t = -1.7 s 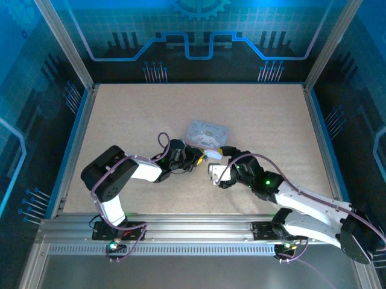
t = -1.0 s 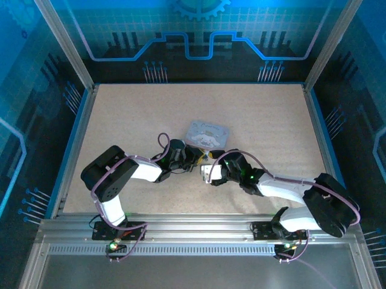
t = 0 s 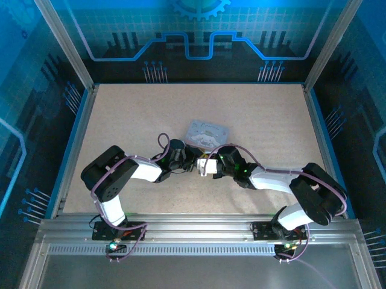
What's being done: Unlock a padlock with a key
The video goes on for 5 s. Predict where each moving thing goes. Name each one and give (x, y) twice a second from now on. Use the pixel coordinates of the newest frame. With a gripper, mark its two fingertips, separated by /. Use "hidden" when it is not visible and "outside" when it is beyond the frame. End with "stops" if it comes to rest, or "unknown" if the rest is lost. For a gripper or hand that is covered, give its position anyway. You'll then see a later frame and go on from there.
small blue padlock: (204, 155) hidden hidden hidden hidden (206, 155) (209, 155) (213, 157) (215, 158) stops
small metal key: hidden hidden hidden hidden hidden (209, 159) (212, 160) (216, 162) (219, 163) stops
robot's left gripper: (203, 153)/(204, 152) (203, 153)/(203, 151) (203, 151)/(204, 150) (204, 150)/(204, 149) (204, 151)/(204, 150) (204, 153)/(206, 150) (195, 153)/(200, 145) (175, 139)/(187, 131) (182, 135)/(198, 130) (183, 132)/(199, 128) (183, 131)/(199, 128)
robot's right gripper: (206, 162)/(206, 157) (207, 158)/(207, 157) (207, 156)/(207, 156) (207, 156)/(207, 156) (207, 157)/(207, 157) (209, 159)/(209, 159) (213, 161)/(213, 161) (219, 162)/(219, 162) (221, 163)/(221, 163) stops

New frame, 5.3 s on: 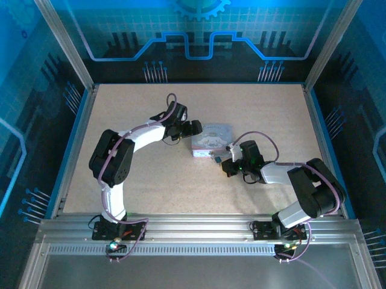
light blue cartoon tin box: (212, 140) (206, 140) (204, 141) stops
small metal key: (220, 164) (221, 163) (217, 164) (217, 164) (216, 164) (216, 164) (216, 163) (214, 164) (212, 165) stops
robot's left gripper: (182, 132)/(198, 128) (173, 137)/(189, 133) (171, 139)/(187, 135) (169, 140)/(186, 136) stops
robot's right gripper: (222, 164)/(222, 164) (223, 163)/(223, 163) (223, 158)/(228, 157) (220, 153)/(226, 155) (216, 152)/(223, 154) (213, 151)/(219, 152) (209, 151)/(214, 152) (208, 153)/(212, 154) (210, 155)/(212, 155) stops

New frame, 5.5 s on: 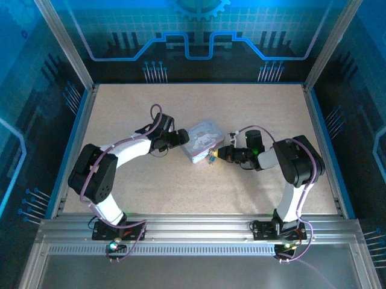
small blue padlock: (213, 157) (214, 154) (217, 150) (225, 150) (232, 163) (230, 174) (226, 183) stops
small metal key: (210, 163) (212, 159) (215, 154) (222, 155) (230, 169) (229, 180) (226, 190) stops
robot's left gripper: (169, 141)/(185, 137) (170, 141)/(186, 137) (169, 142)/(186, 137) (164, 138)/(182, 132) (154, 133)/(174, 131) (149, 133)/(169, 131) (149, 133)/(169, 131) (149, 133)/(168, 131) (149, 133)/(168, 131) (148, 133)/(168, 131) (144, 131)/(165, 129)
robot's right gripper: (215, 153)/(215, 154) (216, 151)/(216, 151) (221, 146)/(221, 146) (229, 147)/(229, 147) (236, 157)/(236, 157) (233, 178)/(233, 178) (227, 181)/(227, 181) (223, 179)/(224, 179) (223, 176)/(227, 176) (234, 158)/(241, 157) (259, 142)/(273, 143)

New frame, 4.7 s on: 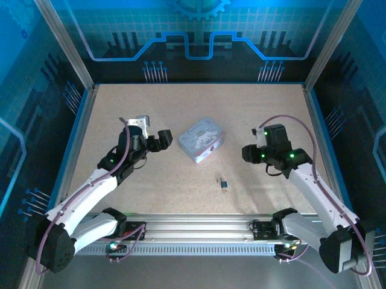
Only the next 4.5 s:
robot's left gripper: (146, 132)/(167, 130) (143, 132)/(164, 130) (142, 132)/(163, 130) (141, 131)/(163, 129) (138, 130)/(159, 127) (124, 126)/(148, 125) (120, 133)/(142, 133) (127, 132)/(148, 133) stops
robot's right gripper: (245, 151)/(253, 150) (264, 139)/(282, 142) (265, 140)/(286, 143) (259, 136)/(279, 136) (252, 137)/(272, 136) (250, 134)/(270, 133) stops

